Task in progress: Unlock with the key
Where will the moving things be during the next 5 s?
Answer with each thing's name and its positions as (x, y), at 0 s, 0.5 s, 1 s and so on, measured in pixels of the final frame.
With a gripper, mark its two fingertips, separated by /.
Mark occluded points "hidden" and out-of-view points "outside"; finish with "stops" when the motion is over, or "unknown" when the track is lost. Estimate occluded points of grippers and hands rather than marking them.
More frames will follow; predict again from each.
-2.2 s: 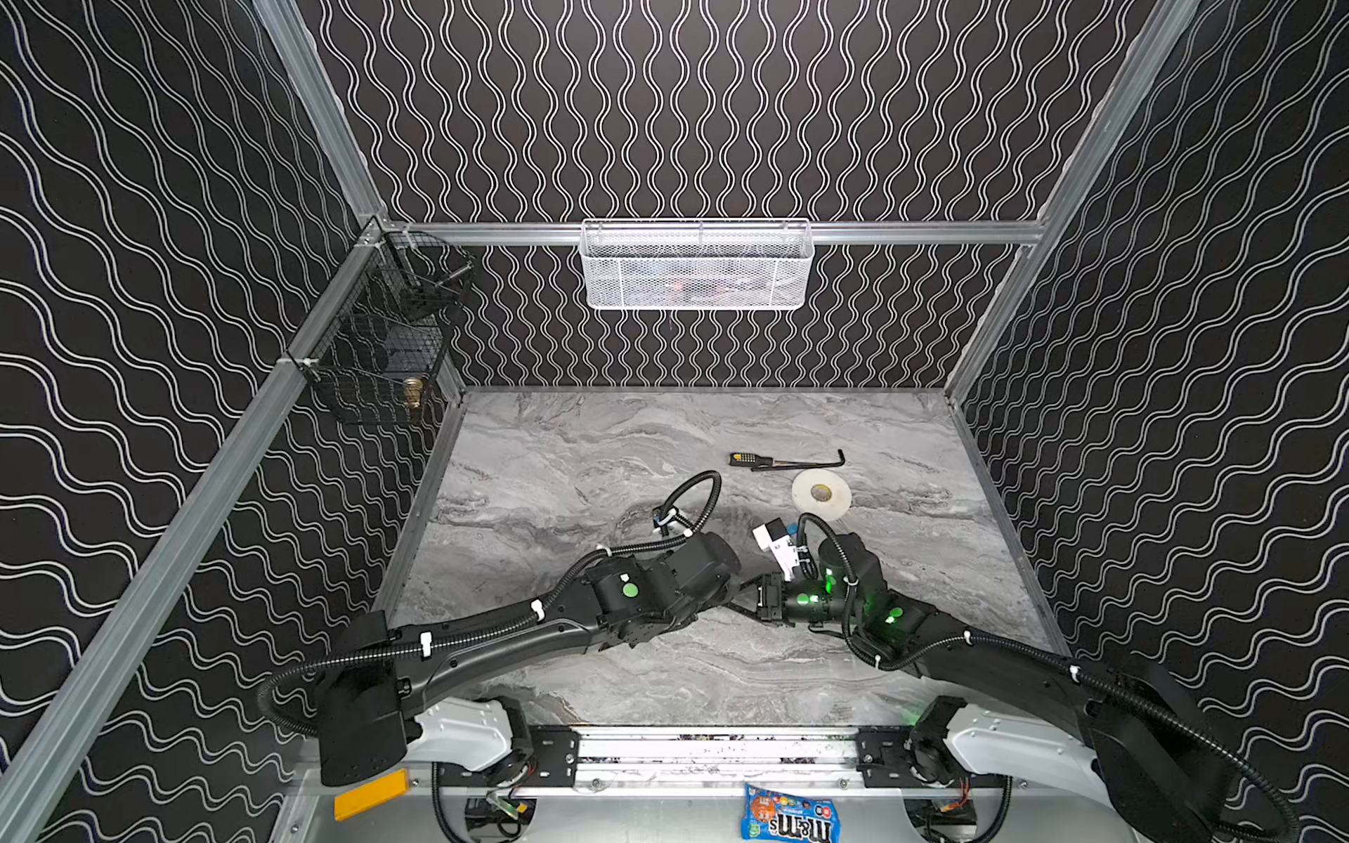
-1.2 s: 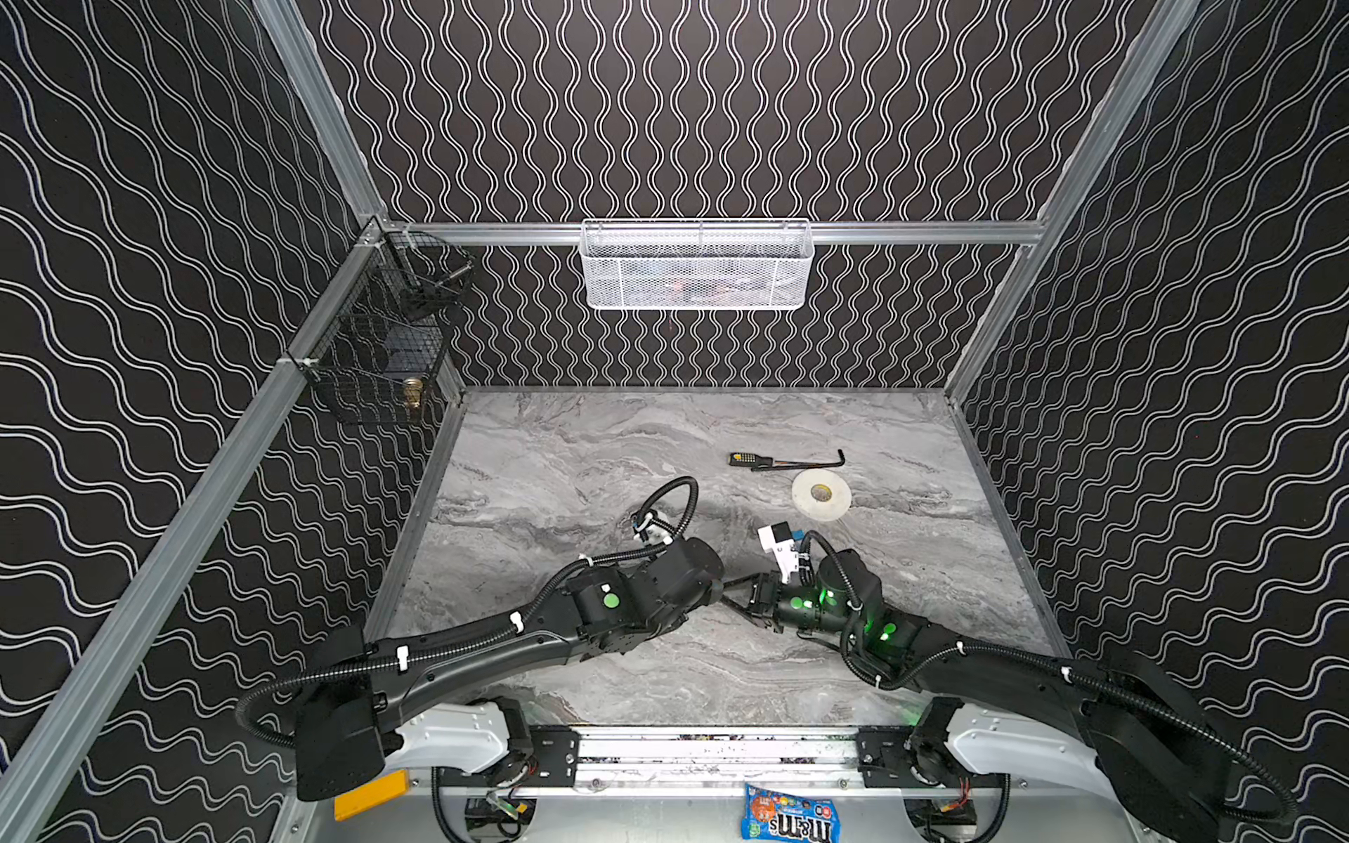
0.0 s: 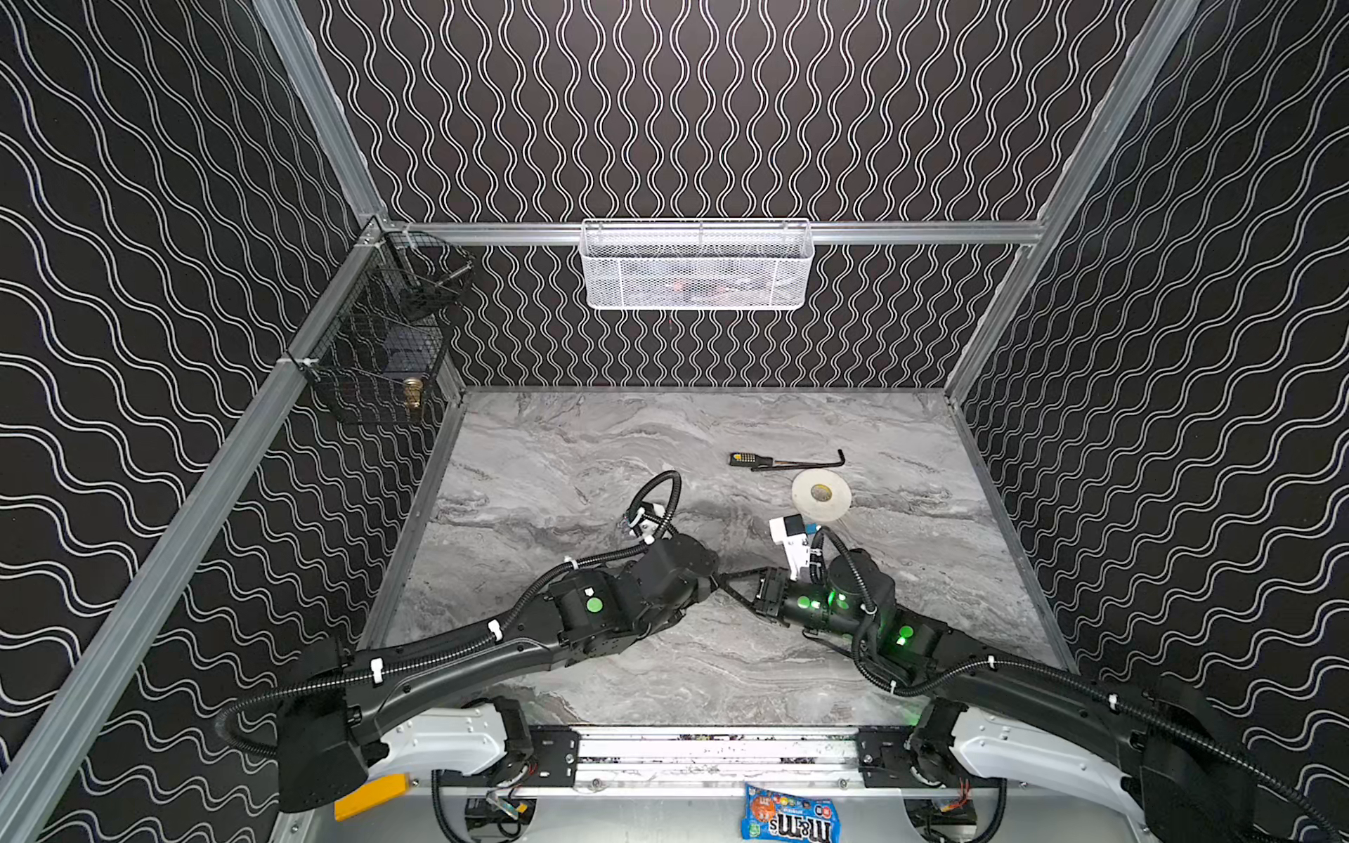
left gripper: (715, 569)/(708, 580) (715, 563)/(708, 573) (717, 552)/(712, 562) (717, 546)/(713, 557) (718, 542)/(716, 555) (719, 542)/(717, 554) (719, 546)/(717, 558) (722, 545)/(720, 557) stops

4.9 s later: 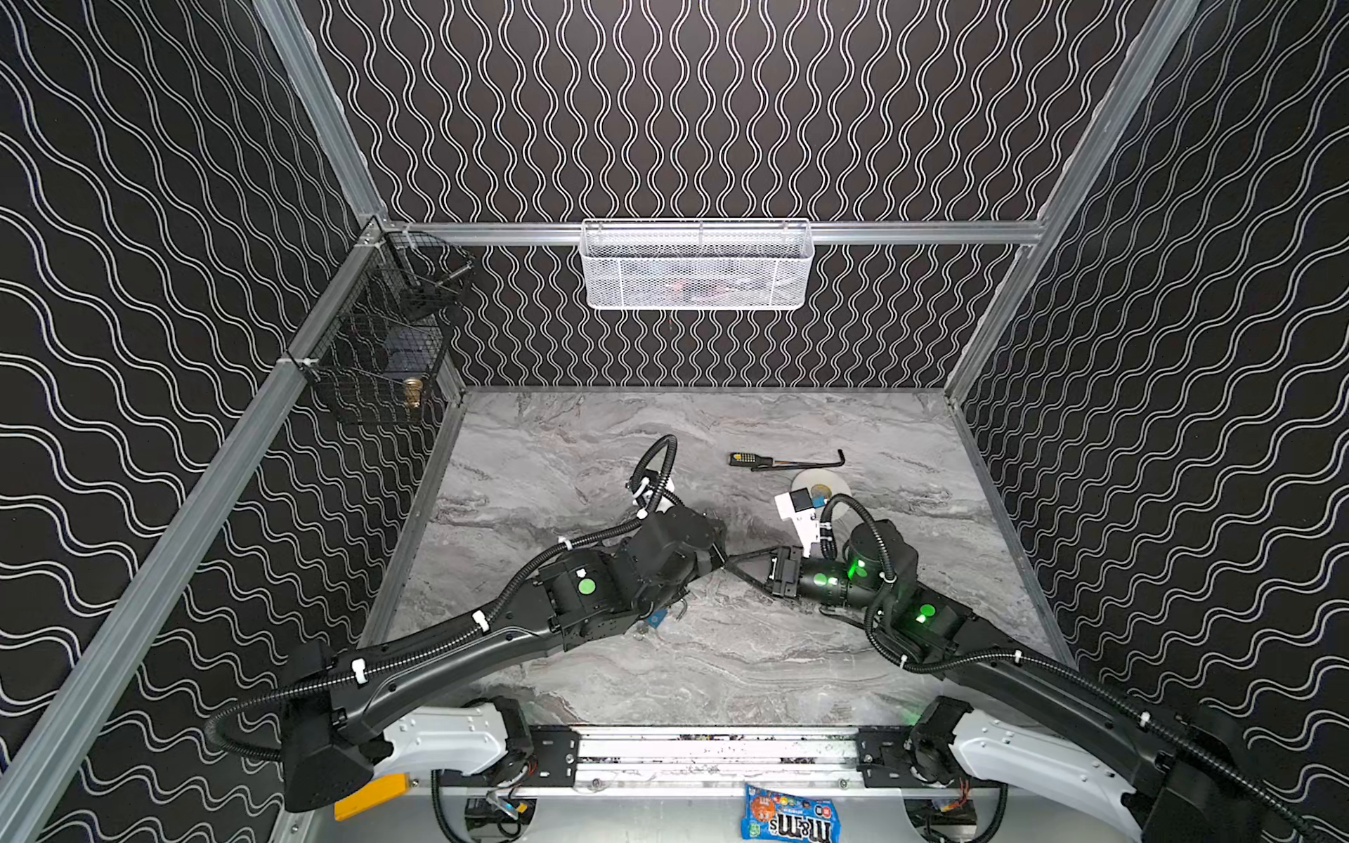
right gripper: (723, 556)/(725, 563) (723, 553)/(725, 560) (723, 548)/(725, 554) (725, 548)/(727, 554) (725, 542)/(728, 548) (729, 541)/(731, 548) (731, 535)/(731, 542) stops

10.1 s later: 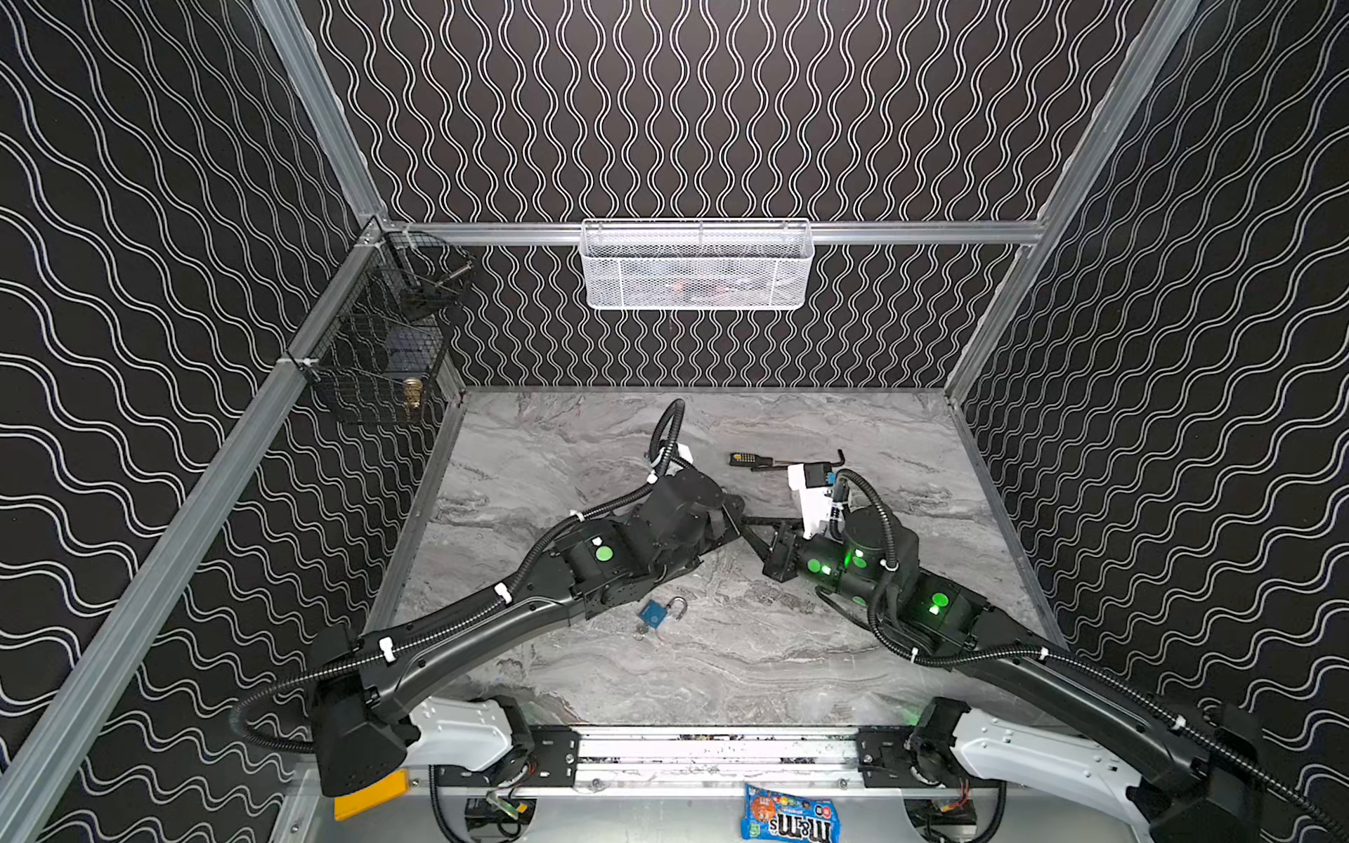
small brass padlock: hidden hidden hidden (712, 513) (697, 540) (705, 544) (708, 544) (714, 548) hidden hidden hidden
left gripper: (740, 502)/(738, 514) (742, 499)/(740, 512) (746, 495)/(744, 508) (720, 511)/(719, 521) (699, 540)/(704, 548) (707, 542)/(711, 550) (710, 542)/(714, 550) (716, 544)/(720, 552) (732, 578)/(730, 586) (746, 616)/(737, 625) (750, 617)/(740, 628)
right gripper: (738, 516)/(738, 523) (740, 514)/(740, 521) (748, 510)/(748, 516) (755, 515)/(753, 522) (740, 521)/(741, 527) (709, 521)/(711, 527) (710, 523)/(712, 529) (728, 536)/(730, 543) (772, 550)/(774, 557) (795, 565)/(795, 572) (797, 567)/(797, 573)

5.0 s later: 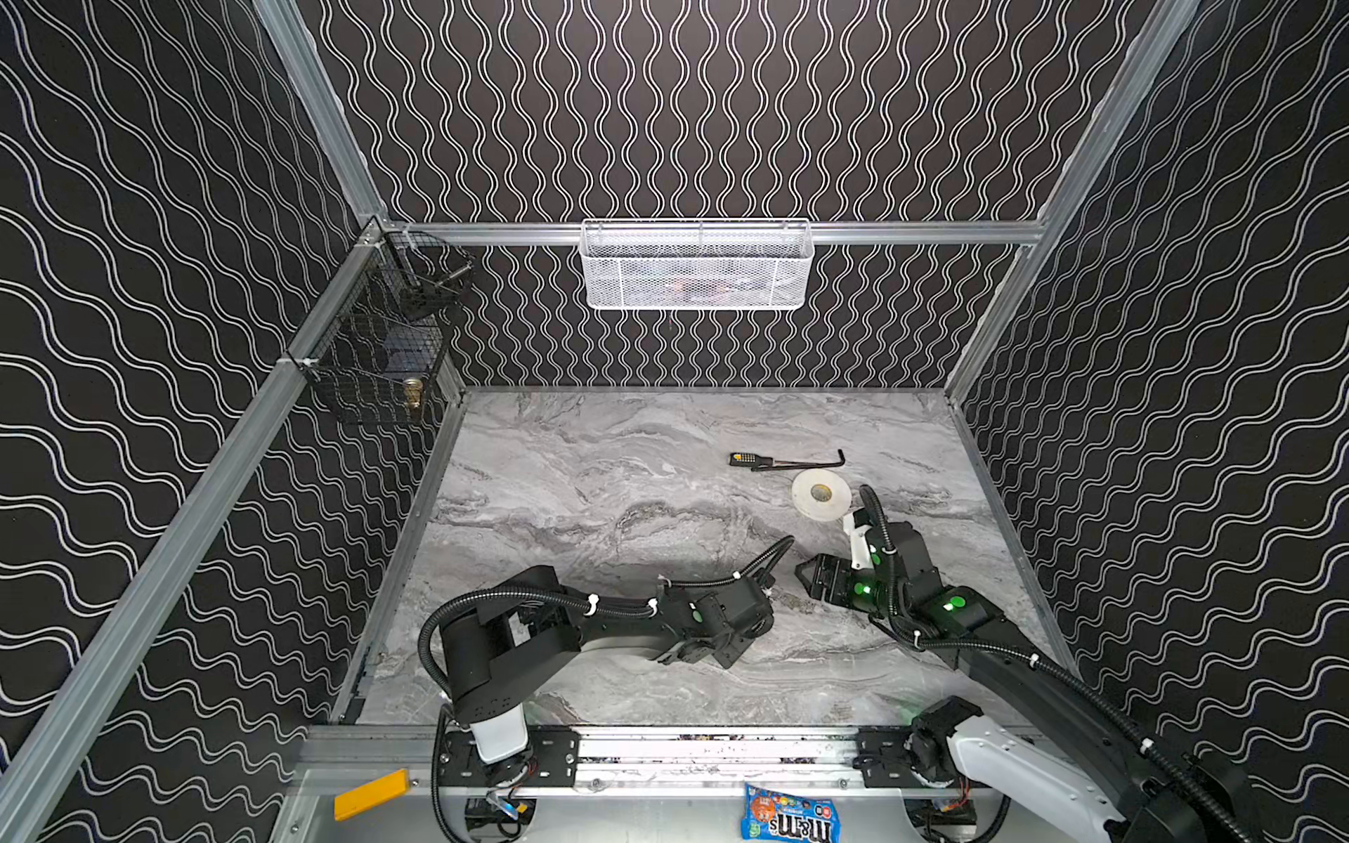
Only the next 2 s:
left gripper: (750, 617)/(740, 628) (749, 612)/(736, 627) (700, 578)/(666, 603) (571, 521)/(499, 536) (571, 521)/(504, 525)
right gripper: (797, 567)/(797, 573) (806, 551)/(807, 563) (842, 522)/(869, 548) (889, 532)/(953, 559) (881, 506)/(871, 535)

